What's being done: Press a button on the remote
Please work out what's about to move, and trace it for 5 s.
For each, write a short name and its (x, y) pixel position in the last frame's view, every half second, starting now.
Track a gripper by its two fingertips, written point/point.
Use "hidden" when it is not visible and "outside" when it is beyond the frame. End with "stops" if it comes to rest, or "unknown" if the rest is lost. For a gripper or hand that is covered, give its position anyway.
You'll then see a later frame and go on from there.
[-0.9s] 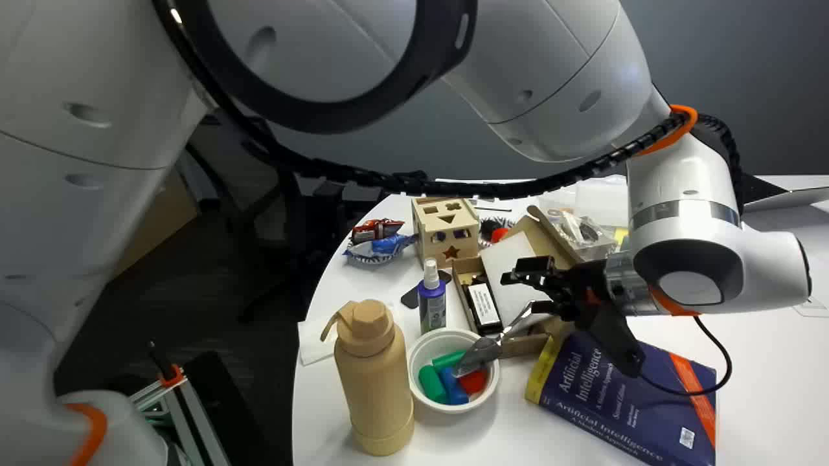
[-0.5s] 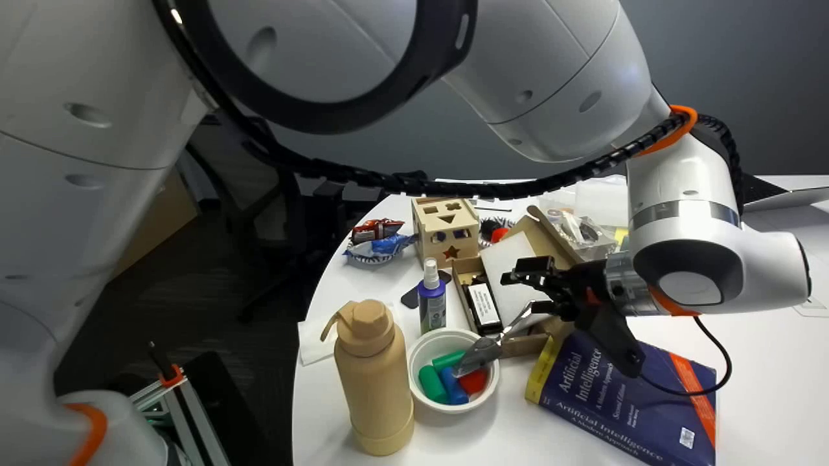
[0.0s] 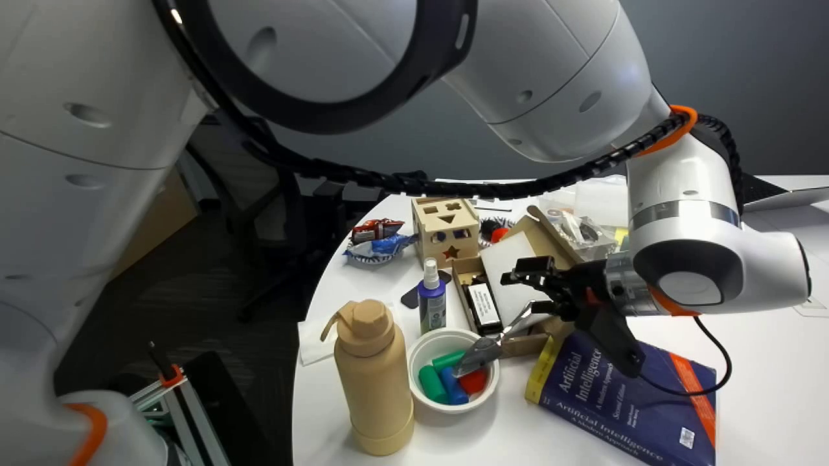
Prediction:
gripper: (530, 310)/(502, 284) (530, 310)/(502, 284) (532, 309)/(504, 284) (546, 278)/(507, 262) (500, 246)/(457, 244) (450, 250)/(424, 256) (421, 254)/(420, 254) (446, 277)/(446, 277) (423, 265)/(422, 265) (418, 265)/(417, 265) (426, 269)/(426, 270)

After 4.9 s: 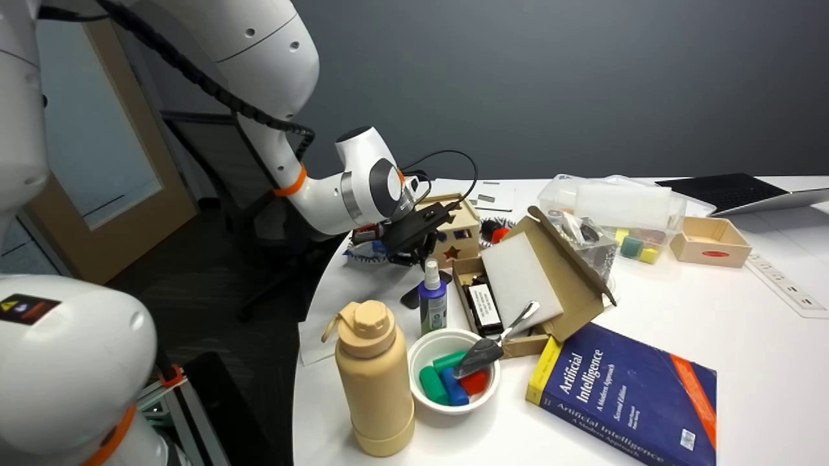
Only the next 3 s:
gripper: (425, 269)/(425, 269) (431, 276)/(430, 277) (430, 282)/(429, 282) (432, 282)/(432, 282) (433, 283)/(433, 283) (432, 261)/(432, 261) (446, 245)/(432, 252)

